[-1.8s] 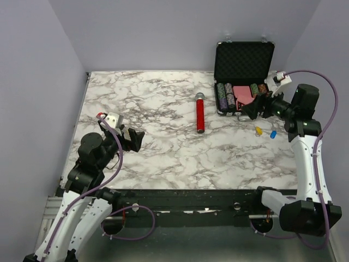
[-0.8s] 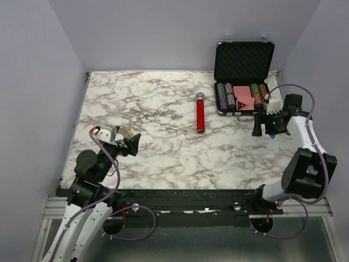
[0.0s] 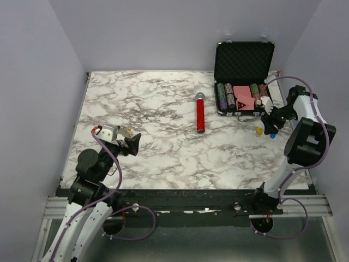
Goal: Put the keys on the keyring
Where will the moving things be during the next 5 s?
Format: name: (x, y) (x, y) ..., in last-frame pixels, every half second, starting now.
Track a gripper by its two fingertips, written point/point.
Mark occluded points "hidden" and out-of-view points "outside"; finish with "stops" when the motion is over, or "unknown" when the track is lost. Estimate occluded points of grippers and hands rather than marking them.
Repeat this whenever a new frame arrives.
yellow-tagged key: (258, 132) (258, 132) (258, 132) hidden hidden hidden (204, 157) (203, 156) (203, 160) (205, 165) (214, 161)
robot's left gripper: (121, 126)/(140, 133) (121, 126)/(140, 133) (121, 126)/(140, 132) (121, 126)/(140, 132) (121, 126)/(140, 132) (137, 127)/(153, 140) (173, 148)/(178, 160) (186, 152)/(190, 160) (188, 153)/(191, 161) (185, 155)/(188, 163) (163, 144)/(174, 157)
robot's right gripper: (265, 134)/(269, 126) (262, 137)/(263, 129) (260, 137)/(260, 131) (259, 136)/(259, 134) (258, 135)/(258, 135) (243, 142)/(243, 142) (208, 150)/(208, 150) (202, 154)/(202, 154) (201, 159)/(201, 159) (202, 166)/(202, 166) (216, 158)/(216, 158)

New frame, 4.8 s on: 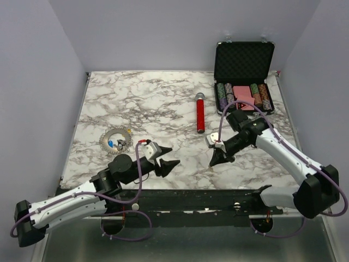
yellow-tagged key: (211, 166) (219, 151) (210, 152) (207, 152) stops
robot's left gripper: (172, 149)/(180, 160) (146, 141)/(160, 154) (141, 145)/(155, 158) (141, 146)/(155, 158) (141, 146)/(155, 158) (141, 146)/(156, 158) (125, 141)/(143, 140) (123, 134)/(139, 131) (124, 133)/(138, 132) (123, 134)/(138, 134) (124, 136)/(139, 137)
robot's right gripper: (210, 164)/(210, 164) (218, 150)/(218, 150) (206, 148)/(206, 148) (204, 149)/(204, 149) (203, 149)/(203, 147) (201, 146)/(203, 141) (208, 142)/(213, 130) (208, 146)/(211, 135) stops

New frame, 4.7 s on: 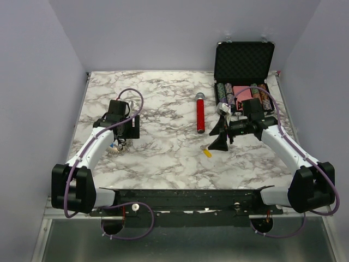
metal keyring disc with keys: (116, 140) (116, 140) (116, 140) (116, 140) (116, 140) (116, 140) (117, 140) (118, 141) (119, 143) (121, 144) (123, 146)
robot's left gripper: (123, 135)/(138, 135) (124, 137)/(139, 138) (126, 138)/(141, 139) (127, 140)/(141, 140) (128, 141)/(137, 141) (128, 139)/(134, 140) (129, 142)/(134, 143) (129, 142)/(134, 143) (130, 141)/(135, 141) (135, 143)/(137, 143) (137, 145)/(138, 145)

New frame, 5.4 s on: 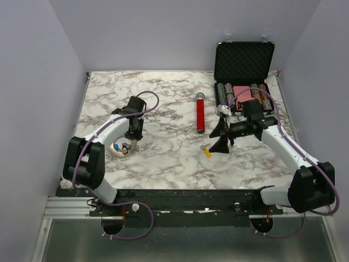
robot's left gripper: (134, 139)/(138, 139) (135, 138)/(139, 139) (136, 138)/(139, 139) (136, 140)/(138, 141) (137, 142)/(139, 142) (137, 140)/(139, 141) (138, 140)/(138, 140) (135, 134)/(135, 134) (135, 141)/(138, 141) (122, 155)/(127, 153) (116, 156)/(120, 154)

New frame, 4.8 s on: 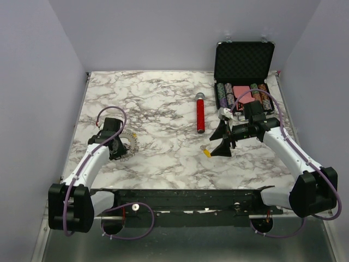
metal keyring disc with keys: (123, 145) (123, 145) (123, 145) (123, 145) (122, 144) (122, 144) (122, 144) (123, 143) (123, 143) (124, 143) (133, 147)
robot's left gripper: (117, 155)/(122, 153) (115, 157)/(118, 155) (110, 158)/(115, 156) (113, 158)/(114, 157) (117, 155)/(117, 155) (121, 156)/(121, 156) (120, 156)/(120, 156) (119, 155)/(122, 153) (123, 160)/(124, 160) (124, 158)/(124, 158) (148, 158)/(148, 158)

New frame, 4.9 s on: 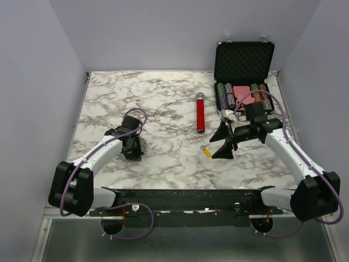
metal keyring disc with keys: (133, 146) (137, 148) (141, 149) (145, 151) stops
robot's left gripper: (141, 159)/(141, 159) (153, 151)/(161, 149) (127, 158)/(134, 154) (126, 161)/(132, 156) (130, 159)/(136, 154) (133, 160)/(137, 157) (134, 161)/(138, 159) stops

